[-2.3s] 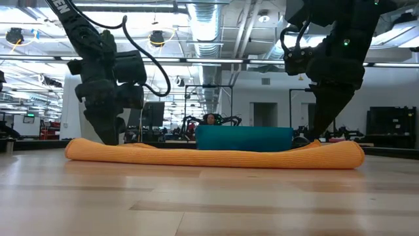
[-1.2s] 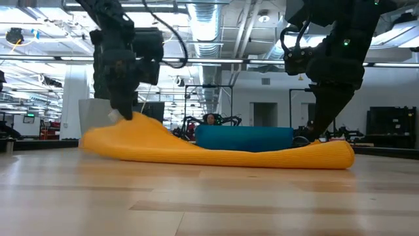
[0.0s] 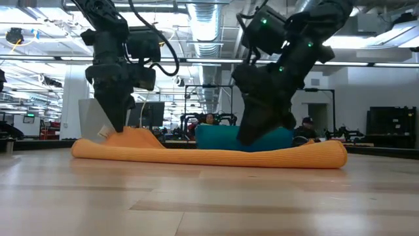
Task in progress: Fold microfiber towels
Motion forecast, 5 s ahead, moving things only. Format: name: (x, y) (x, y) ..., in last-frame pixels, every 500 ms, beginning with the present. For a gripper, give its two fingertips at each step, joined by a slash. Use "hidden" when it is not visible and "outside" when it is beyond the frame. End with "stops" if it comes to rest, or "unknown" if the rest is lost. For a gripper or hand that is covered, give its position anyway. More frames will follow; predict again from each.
robot's left gripper: (121, 133)/(120, 132) (124, 134)/(122, 132) (140, 122)/(140, 122) (122, 135)/(121, 134) (112, 149)/(114, 144) (122, 146)/(122, 145) (119, 130)/(119, 130) (125, 137)/(125, 137) (136, 138)/(137, 137) stops
robot's right gripper: (239, 140)/(245, 144) (240, 141)/(246, 145) (238, 123)/(244, 128) (247, 117)/(252, 122) (247, 116)/(252, 121) (255, 122)/(259, 126) (256, 123)/(260, 127) (255, 123)/(260, 126) (276, 137)/(280, 138) (295, 144)/(301, 142) (302, 146)/(309, 146)

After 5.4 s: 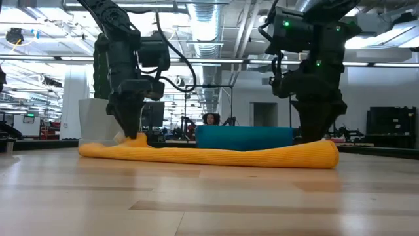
robot's left gripper: (132, 138)/(133, 138) (129, 139)/(130, 138) (129, 139)/(130, 139) (128, 139)/(129, 139) (128, 140)/(132, 138) (131, 139)/(132, 138) (149, 121)/(149, 121) (134, 132)/(134, 132) stops
robot's right gripper: (306, 147)/(312, 147) (305, 146)/(307, 147) (302, 136)/(302, 136) (305, 139)/(306, 139) (301, 138)/(303, 138) (301, 138)/(301, 138) (305, 138)/(305, 138) (306, 139)/(307, 138) (305, 139)/(309, 138) (306, 139)/(309, 139) (313, 148)/(313, 148)

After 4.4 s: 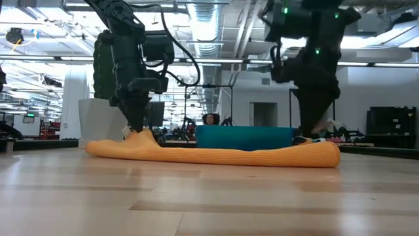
orange microfiber towel: (213, 155) (213, 155) (213, 155) (213, 155) (213, 155) (214, 155) (216, 155) (221, 155) (227, 155) (231, 155) (232, 155)
robot's left gripper: (138, 131)/(138, 131) (137, 132)/(137, 132) (135, 132)/(135, 132) (135, 132)/(136, 132) (120, 133)/(121, 133) (135, 110)/(136, 109) (113, 154)/(113, 154) (128, 151)/(128, 151) (164, 119)/(164, 119) (160, 135)/(160, 135) (151, 144)/(151, 144)
robot's right gripper: (304, 130)/(307, 130) (310, 148)/(311, 147) (313, 147)/(313, 147) (269, 130)/(269, 130) (289, 164)/(289, 164) (293, 166)/(293, 165) (299, 165)/(300, 165) (288, 133)/(289, 133) (296, 129)/(297, 129) (326, 128)/(327, 129) (341, 141)/(341, 141)

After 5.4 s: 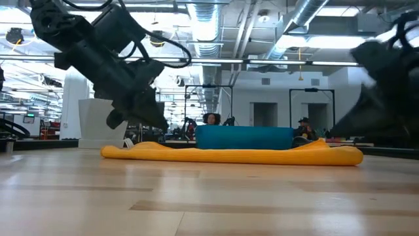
robot's left gripper: (167, 127)/(167, 127) (159, 164)/(159, 164) (169, 122)/(169, 122) (181, 111)/(181, 111) (169, 160)/(169, 160) (190, 73)/(190, 73) (193, 64)/(193, 64) (204, 72)/(204, 72) outside (219, 34)/(219, 33) (215, 46)/(217, 35)
robot's right gripper: (332, 133)/(333, 133) (345, 156)/(346, 156) (317, 35)/(318, 38) (333, 107)/(334, 108) (334, 135)/(335, 137) outside (314, 19)/(314, 19) (319, 86)/(320, 88) outside (335, 40)/(335, 42) (294, 20)/(295, 23)

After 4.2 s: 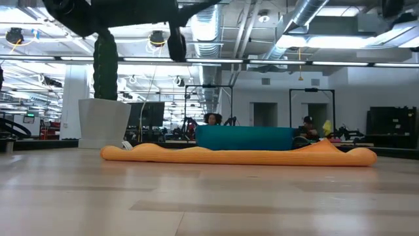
orange microfiber towel: (238, 156) (238, 156) (238, 156) (238, 156) (238, 156) (236, 155) (241, 156) (246, 157) (251, 157) (253, 157) (257, 157)
robot's left gripper: outside (216, 46)/(218, 39) (208, 66)/(211, 59) (205, 93)/(206, 92) (191, 156)/(191, 156) (189, 161)/(189, 161) (191, 159)/(191, 159) (197, 152)/(197, 152) (196, 102)/(196, 102) (204, 94)/(204, 94) (201, 100)/(201, 100)
robot's right gripper: outside (323, 37)/(323, 41) (291, 37)/(292, 39) (326, 113)/(326, 114) (331, 146)/(331, 146) (332, 174)/(333, 174) (343, 118)/(343, 119) (324, 158)/(325, 158) (332, 135)/(333, 135) (376, 138)/(386, 140) (391, 164)/(411, 164)

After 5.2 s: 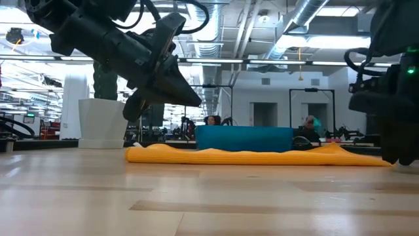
orange microfiber towel: (260, 157) (261, 157) (263, 157) (259, 156) (249, 154) (244, 154) (239, 155) (235, 155) stops
robot's left gripper: (200, 103)/(200, 103) (216, 73)/(216, 73) (212, 83)/(213, 83) (205, 97)/(205, 97) (202, 102)/(202, 102) (200, 106)/(200, 106) (199, 107)/(199, 107) (196, 112)/(196, 112) stops
robot's right gripper: (394, 171)/(413, 169) (385, 137)/(402, 139) (393, 171)/(404, 169) (378, 149)/(380, 149) (321, 110)/(322, 111) (297, 111)/(298, 112) (277, 131)/(278, 131) (274, 150)/(278, 152) (257, 127)/(263, 135) (304, 105)/(305, 106) (296, 138)/(306, 142)

